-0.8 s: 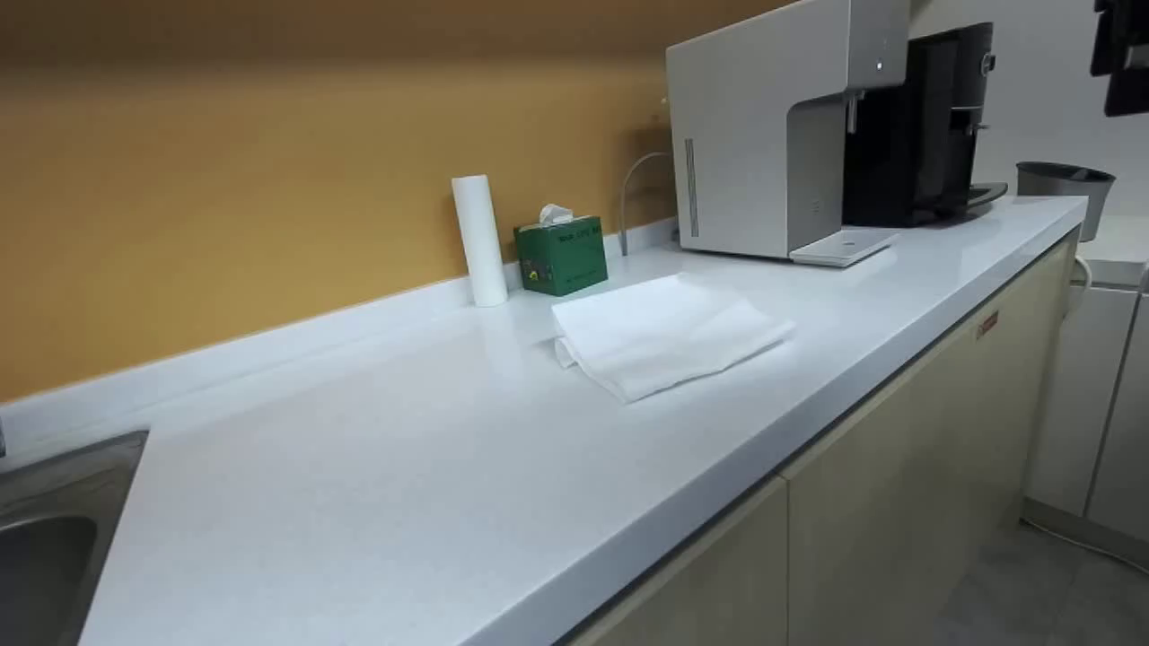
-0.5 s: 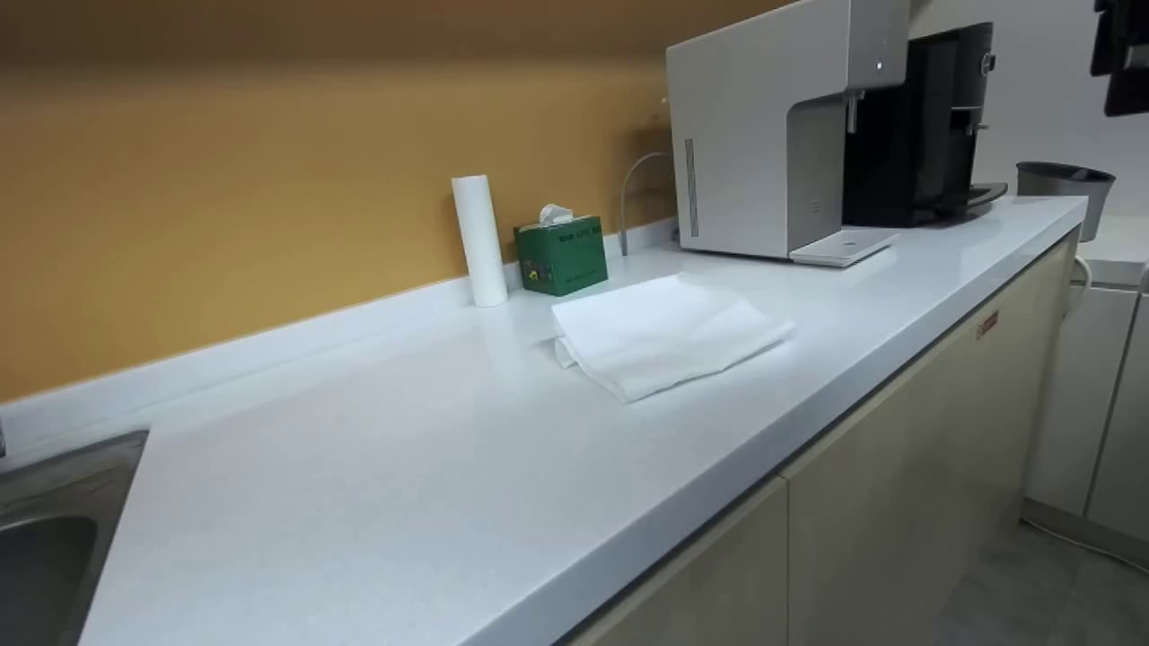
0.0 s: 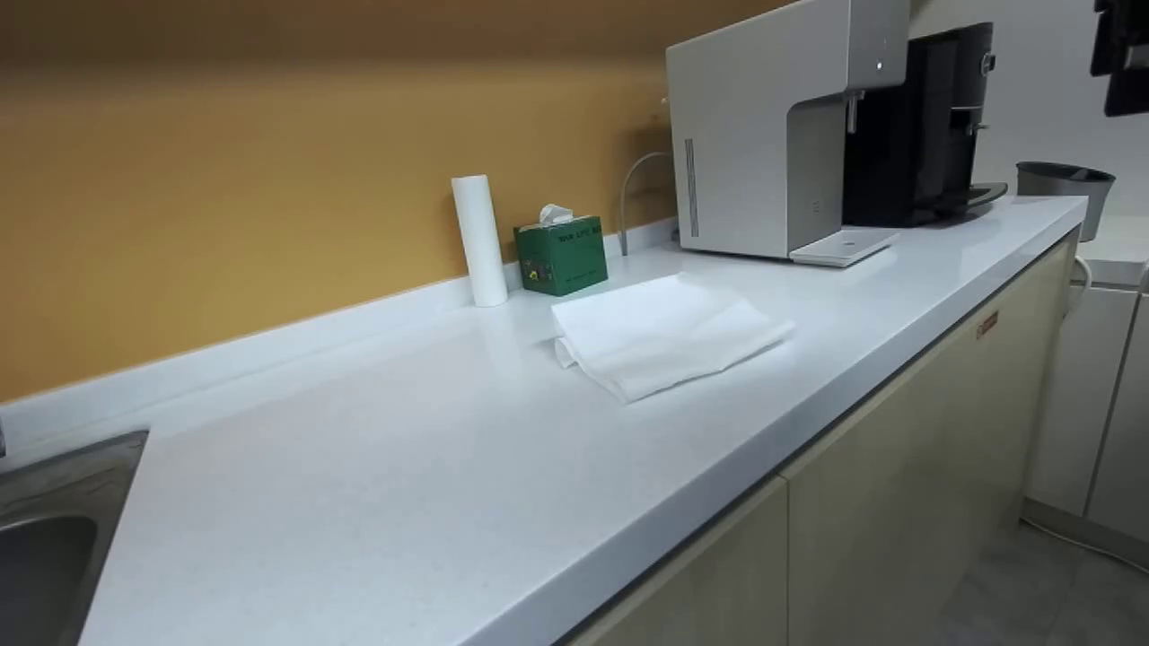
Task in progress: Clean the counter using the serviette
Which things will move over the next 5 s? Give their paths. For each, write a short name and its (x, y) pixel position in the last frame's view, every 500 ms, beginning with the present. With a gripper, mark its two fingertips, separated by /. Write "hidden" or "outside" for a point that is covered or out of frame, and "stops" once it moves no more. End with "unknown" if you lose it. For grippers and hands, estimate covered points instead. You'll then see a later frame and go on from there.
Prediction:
gripper: (1116, 69)/(1131, 108) (1082, 78)/(1093, 118) (943, 106)/(936, 143) (945, 107)/(936, 146) (848, 170)/(807, 207) (762, 247)/(711, 280) (726, 286)/(675, 317) (710, 303)/(660, 332) (710, 323)/(662, 353) (706, 337)/(673, 358) (704, 336)/(697, 341)

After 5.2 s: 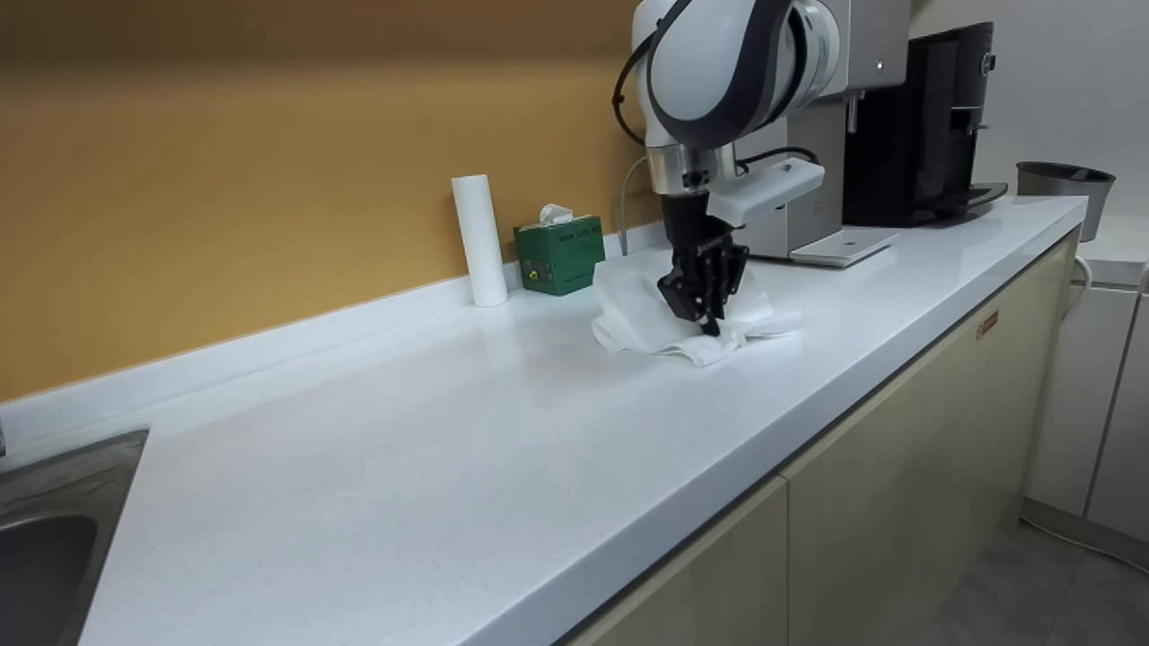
white paper serviette: (689, 310) (750, 286) (793, 271) (744, 313) (742, 318) (742, 307) (715, 300) (689, 292) (633, 306) (578, 326) (630, 373)
gripper: (715, 331)/(710, 334) (775, 303)/(771, 306) (817, 287)/(812, 290) (775, 333)/(770, 336) (743, 352)/(739, 355) (822, 312)/(818, 315) (854, 301)/(849, 304) (726, 314)/(721, 316) (638, 322)/(633, 324) (599, 350)/(595, 353) (669, 391)/(665, 395)

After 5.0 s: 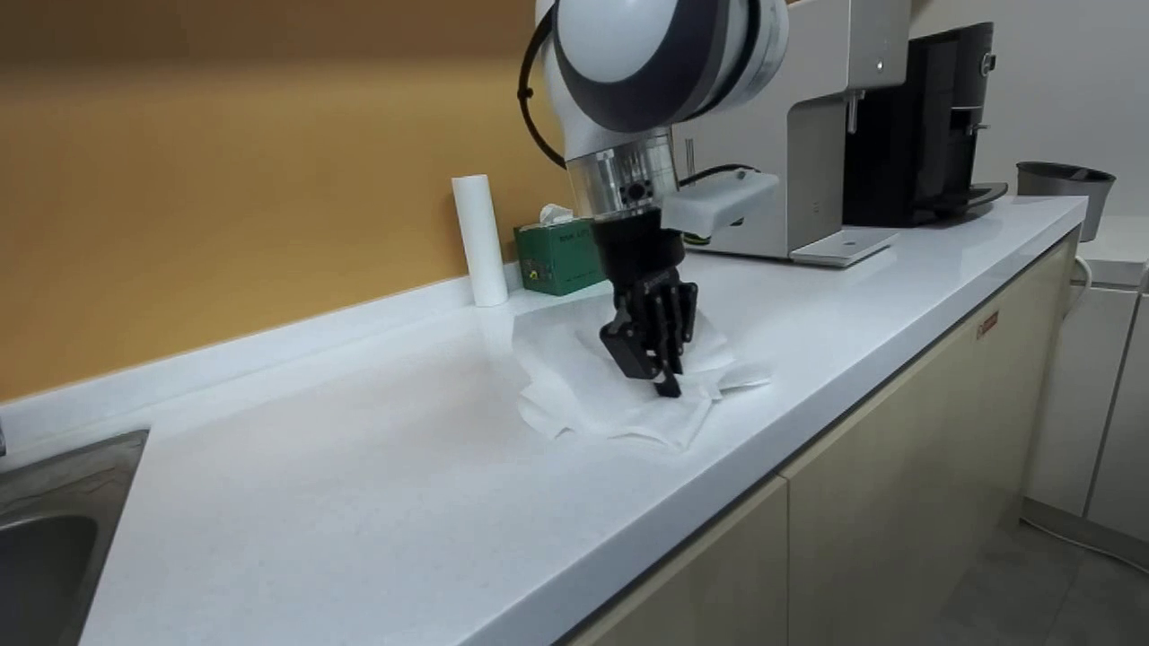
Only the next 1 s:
white paper serviette: (630, 373) (735, 341) (750, 321)
gripper: (669, 391)/(665, 395) (767, 360)/(764, 364) (777, 339)/(770, 345)

